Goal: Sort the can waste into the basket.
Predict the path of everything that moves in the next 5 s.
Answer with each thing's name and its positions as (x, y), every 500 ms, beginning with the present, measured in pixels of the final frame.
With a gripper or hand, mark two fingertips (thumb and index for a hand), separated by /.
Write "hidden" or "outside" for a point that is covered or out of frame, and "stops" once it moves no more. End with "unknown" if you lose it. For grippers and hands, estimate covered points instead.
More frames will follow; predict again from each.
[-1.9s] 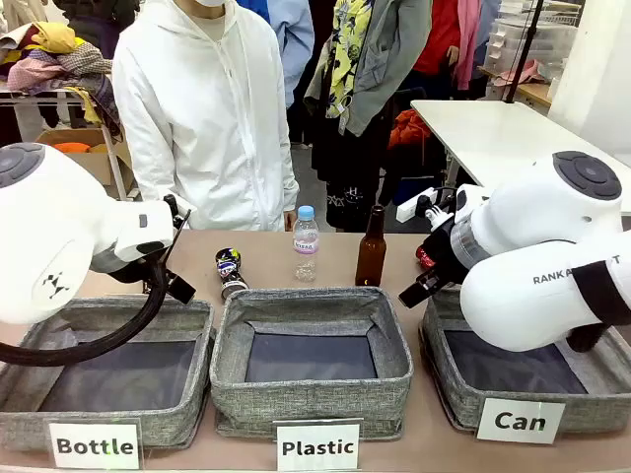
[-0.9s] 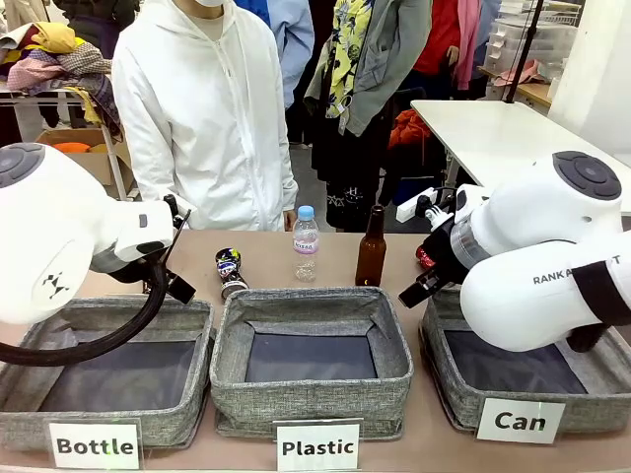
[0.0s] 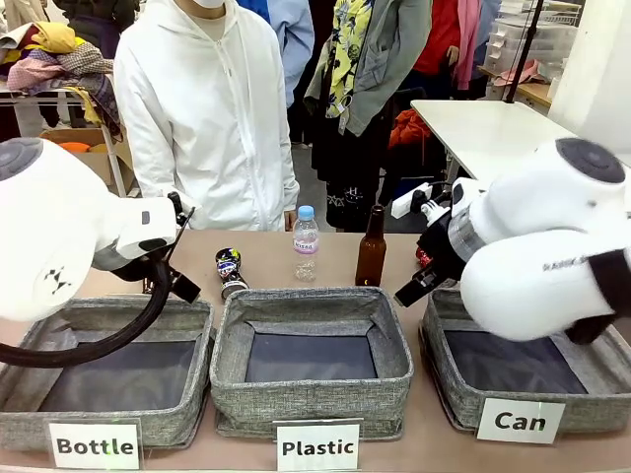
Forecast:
brown glass bottle: (152, 264) (152, 264) (152, 264) (152, 264) (152, 264) (151, 259) (151, 247) (147, 234) (131, 295) (150, 349) (148, 359)
hand on the left: outside outside outside outside (205, 217)/(198, 229) (193, 204)/(184, 218) (179, 213)/(166, 220) (165, 220)/(148, 219) (151, 268)/(134, 279) (162, 320)/(155, 335) (186, 229)/(180, 241)
robot's left gripper: (195, 300)/(161, 277) (175, 254)/(148, 250) outside outside outside outside outside outside outside outside outside
robot's right gripper: (430, 275)/(397, 299) (470, 238)/(445, 236) (617, 218)/(623, 178) outside outside outside (562, 221)/(517, 207) (542, 225)/(487, 229) (536, 233)/(484, 240) (496, 236)/(453, 242) (457, 249)/(418, 253)

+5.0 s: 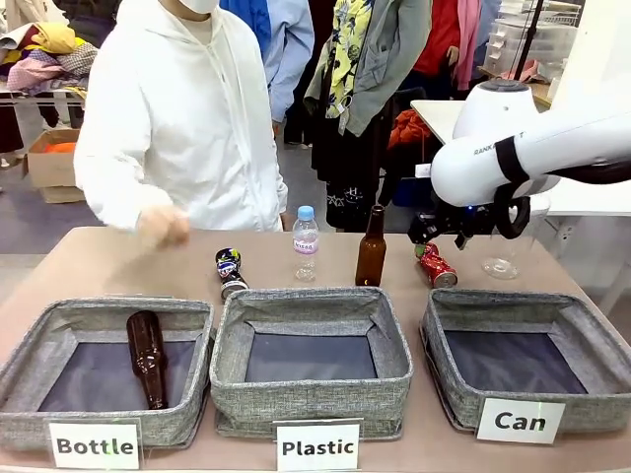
crushed red can: (436, 265) (436, 265) (436, 265) (435, 266) (436, 262) (455, 249) (486, 231) (517, 223) (550, 255) (574, 288) (559, 321)
large clear plastic bottle: (516, 228) (516, 228) (516, 228) (516, 228) (516, 228) (516, 228) (516, 228) (516, 228) (516, 228) (503, 224) (438, 204)
hand on the left: (186, 229)/(180, 241) (208, 204)/(208, 218) (230, 180)/(235, 195) (236, 173)/(244, 186) (235, 176)/(243, 187) (236, 178)/(244, 190) (237, 181)/(247, 193) (245, 183)/(256, 196) (280, 184)/(290, 198) (306, 184)/(315, 200) (301, 180)/(309, 197)
hand on the right: (281, 228)/(285, 232) (282, 228)/(287, 231) (283, 229)/(289, 231) (279, 229)/(284, 231) outside outside outside outside outside (483, 213)/(498, 203) (418, 195)/(433, 200)
robot's right gripper: (457, 249)/(418, 253) (450, 265)/(413, 268) (446, 269)/(410, 272) (432, 276)/(422, 277) (429, 276)/(428, 276) (430, 256)/(430, 256) (458, 213)/(458, 213) (505, 261)/(505, 261) (567, 318)/(567, 318) (558, 307)/(563, 316) (556, 295)/(570, 320)

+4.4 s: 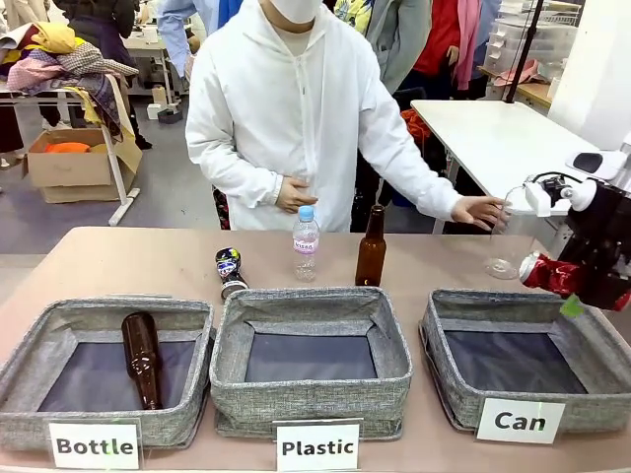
crushed red can: (577, 281) (562, 314) (547, 347) (531, 380) stops
large clear plastic bottle: (516, 228) (451, 208) (385, 188) (320, 169) (267, 181) (308, 294) (314, 347) stops
hand on the left: (308, 184)/(317, 200) (302, 181)/(311, 197) (296, 178)/(305, 195) (291, 174)/(299, 192) (244, 188)/(237, 203) (261, 258)/(254, 284) (286, 306)/(274, 340) (255, 217)/(254, 238) (230, 145)/(238, 157) (233, 147)/(242, 160) (249, 171)/(255, 182)
hand on the right: (496, 217)/(511, 204) (431, 199)/(446, 201) (366, 181)/(382, 198) (301, 163)/(317, 195) (255, 178)/(256, 201) (234, 185)/(236, 204) (239, 185)/(242, 205) (257, 208)/(260, 219) (273, 226)/(276, 231) (279, 227)/(282, 231) (289, 227)/(294, 231)
robot's left gripper: outside outside outside outside outside outside outside outside outside (85, 261)/(21, 283) (150, 267)/(93, 286)
robot's right gripper: (559, 298)/(571, 318) (556, 292)/(572, 321) (554, 286)/(570, 317) (558, 260)/(554, 255) (578, 247)/(580, 202) (572, 243)/(576, 194) stops

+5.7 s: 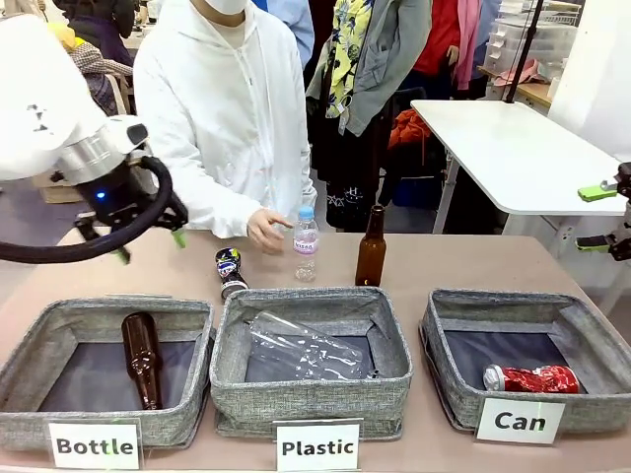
small plastic bottle with blue cap: (306, 244) (305, 245) (291, 222) (314, 292) (318, 321) stops
hand on the left: (293, 226)/(283, 238) (300, 243)/(309, 261) (304, 216)/(291, 238) (304, 271)/(301, 297) (305, 256)/(303, 268) (273, 170)/(277, 180) (261, 170)/(265, 179) (248, 169)/(252, 177) (254, 169)/(258, 176) (273, 170)/(277, 176) (291, 170)/(295, 176)
hand on the right: (307, 226)/(313, 231) (309, 226)/(314, 231) (311, 229)/(315, 232) (309, 229)/(314, 232) (307, 229)/(312, 232) (296, 230)/(301, 233) (291, 229)/(297, 231) (287, 229)/(293, 230) (301, 225)/(307, 228) (327, 220)/(333, 224) (354, 215)/(359, 221)
robot's left gripper: (183, 246)/(132, 260) (206, 238)/(163, 248) (26, 208)/outside outside (17, 207)/outside (139, 202)/(101, 229) (146, 203)/(106, 228) (218, 240)/(177, 252) (247, 277)/(206, 286) (245, 284)/(225, 288) (244, 284)/(226, 287)

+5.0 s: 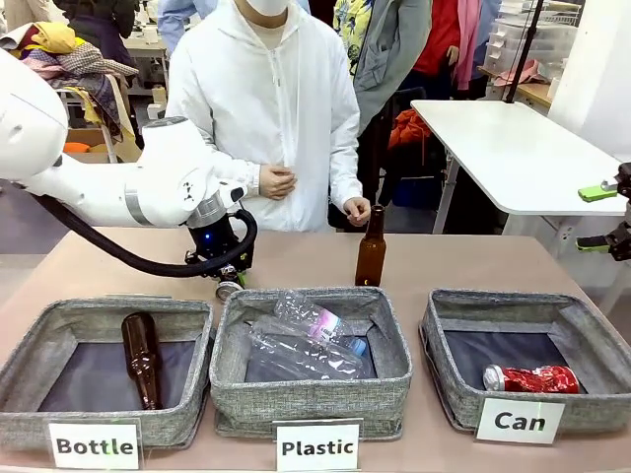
crushed black Pepsi can: (231, 275) (218, 268) (151, 234) (48, 281) (42, 285) hidden hidden hidden hidden (146, 204) (371, 253)
brown glass bottle: (372, 248) (372, 248) (344, 218) (280, 185) (237, 211) (168, 274) (126, 343) (106, 371) (96, 373) (84, 374) (84, 374)
hand on the left: (291, 170)/(295, 176) (287, 172)/(291, 181) (280, 188)/(286, 201) (272, 176)/(279, 205) (244, 197)/(236, 224) (183, 255)/(156, 280) (138, 302)/(111, 325) (225, 196)/(222, 208) (242, 127)/(251, 138) (249, 126)/(257, 136) outside
hand on the right: (354, 215)/(359, 221) (355, 251)/(388, 269) (330, 209)/(347, 235) (286, 170)/(281, 197) (273, 179)/(268, 195) (254, 172)/(246, 185) (246, 175)/(239, 190) (232, 184)/(222, 195) (222, 186)/(211, 198) (229, 181)/(217, 194) outside
robot's left gripper: (244, 284)/(226, 287) (231, 276)/(214, 279) (163, 244)/(148, 247) (23, 300)/(25, 291) (27, 301)/(30, 292) outside outside outside outside (145, 237)/(161, 231) (382, 274)/(378, 261)
robot's right gripper: (576, 245)/(579, 196) (576, 245)/(579, 196) (576, 245)/(579, 196) (576, 245)/(579, 196) (576, 245)/(579, 196) (576, 245)/(579, 196) (576, 245)/(579, 196) (576, 245)/(579, 196) (576, 245)/(579, 196) (576, 245)/(579, 196) outside

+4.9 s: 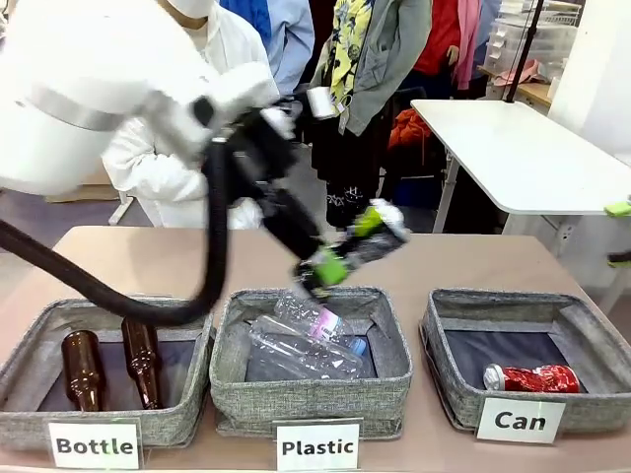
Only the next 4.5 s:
crushed red can: (531, 380) (531, 380) (531, 380) (531, 380) (560, 388) stops
crushed black Pepsi can: (353, 249) (445, 266) (520, 286) (529, 299) (496, 368) (502, 366) stops
hand on the left: outside (255, 137)/(263, 149) (261, 158)/(265, 169) outside outside outside outside outside outside outside
hand on the right: outside outside (268, 209)/(272, 216) (292, 219)/(297, 225) outside outside (292, 229)/(298, 232) stops
robot's left gripper: (346, 276)/(345, 265) (451, 291)/(445, 276) (512, 312)/(504, 295) (517, 325)/(507, 306) (530, 327)/(512, 295) (528, 308)/(504, 270) (417, 287)/(396, 271) (225, 231)/(226, 255) (66, 172)/(86, 219) (31, 187)/(47, 235)
robot's right gripper: (614, 266)/(611, 217) outside outside outside outside outside outside (556, 278)/(549, 235) (487, 263)/(493, 209) (496, 270)/(508, 213)

